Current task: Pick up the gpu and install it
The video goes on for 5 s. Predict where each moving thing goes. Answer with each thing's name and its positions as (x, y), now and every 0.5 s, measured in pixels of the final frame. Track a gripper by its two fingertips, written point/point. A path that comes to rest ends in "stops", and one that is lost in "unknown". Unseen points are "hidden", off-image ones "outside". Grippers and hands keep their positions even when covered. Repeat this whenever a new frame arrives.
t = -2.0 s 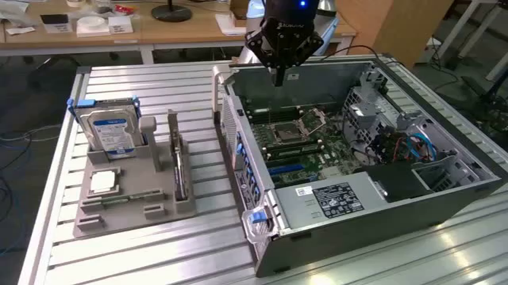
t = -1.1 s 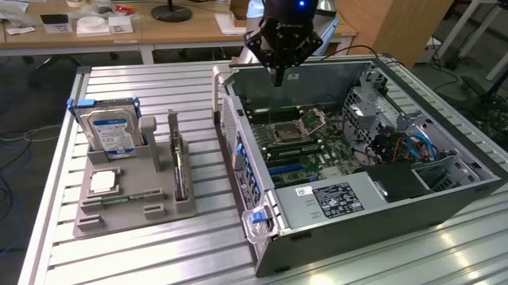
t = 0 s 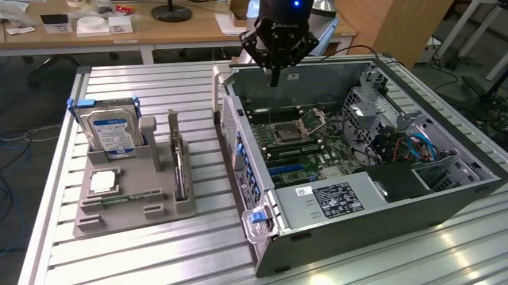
gripper: (271, 84)/(271, 84) (269, 84)/(269, 84) (267, 84)/(266, 84) (264, 85)/(264, 85) (261, 85)/(261, 85) (258, 85)/(257, 85) (252, 86)/(251, 86) (248, 86)/(248, 86) (245, 86)/(245, 86) (242, 87)/(242, 87) (239, 87)/(238, 87)

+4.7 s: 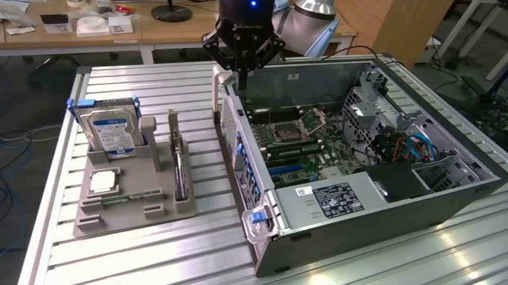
gripper: (241, 87)/(240, 87) (237, 87)/(237, 87) (234, 88)/(233, 88) (230, 88)/(230, 88) (227, 88)/(226, 88) (223, 89)/(223, 89) (220, 89)/(220, 89) (217, 90)/(216, 90) (213, 90)/(213, 90) (210, 90)/(210, 90) (208, 91)/(207, 91)

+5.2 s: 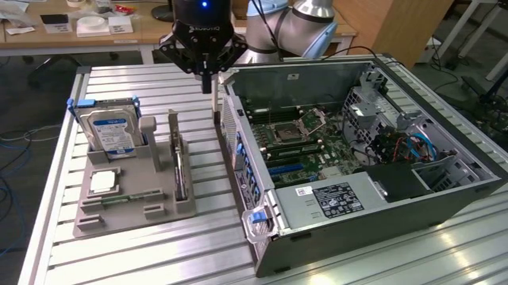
gripper: (206, 91)/(206, 91) (203, 91)/(203, 91) (201, 91)/(200, 91) (198, 92)/(197, 92) (195, 92)/(195, 92) (192, 92)/(192, 92) (189, 93)/(189, 93) stops

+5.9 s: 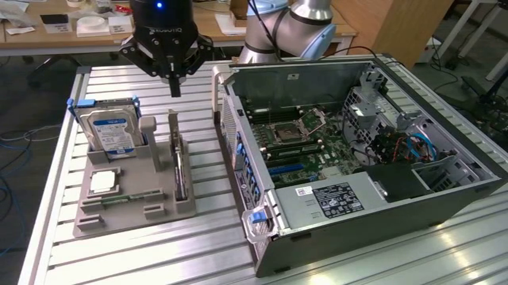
gripper: (177, 94)/(177, 94) (169, 95)/(169, 95) (162, 95)/(162, 95) (161, 96)/(160, 96) (161, 96)/(160, 96) (161, 96)/(160, 96) (165, 95)/(155, 96) (170, 95)/(150, 96) (175, 94)/(144, 95) (175, 96)/(143, 98) (175, 101)/(144, 103)

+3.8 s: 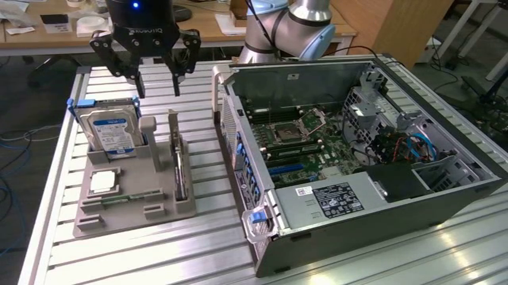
gripper: (174, 94)/(146, 95) (175, 95)/(143, 97) (175, 99)/(144, 101) (176, 103)/(144, 106) (176, 105)/(145, 108) (176, 107)/(145, 110) (176, 108)/(146, 111) (177, 110)/(146, 112) (177, 111)/(146, 114) stops

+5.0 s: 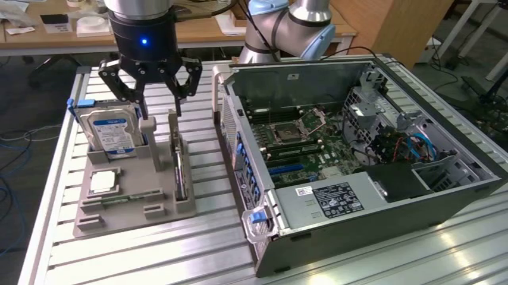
gripper: (177, 114)/(147, 117) (177, 116)/(147, 118) (177, 118)/(147, 120) (177, 119)/(147, 122) (177, 121)/(147, 123) (176, 122)/(147, 124) (175, 124)/(146, 126) (175, 127)/(146, 128) (179, 127)/(149, 129) (181, 129)/(152, 132) (182, 134)/(154, 137)

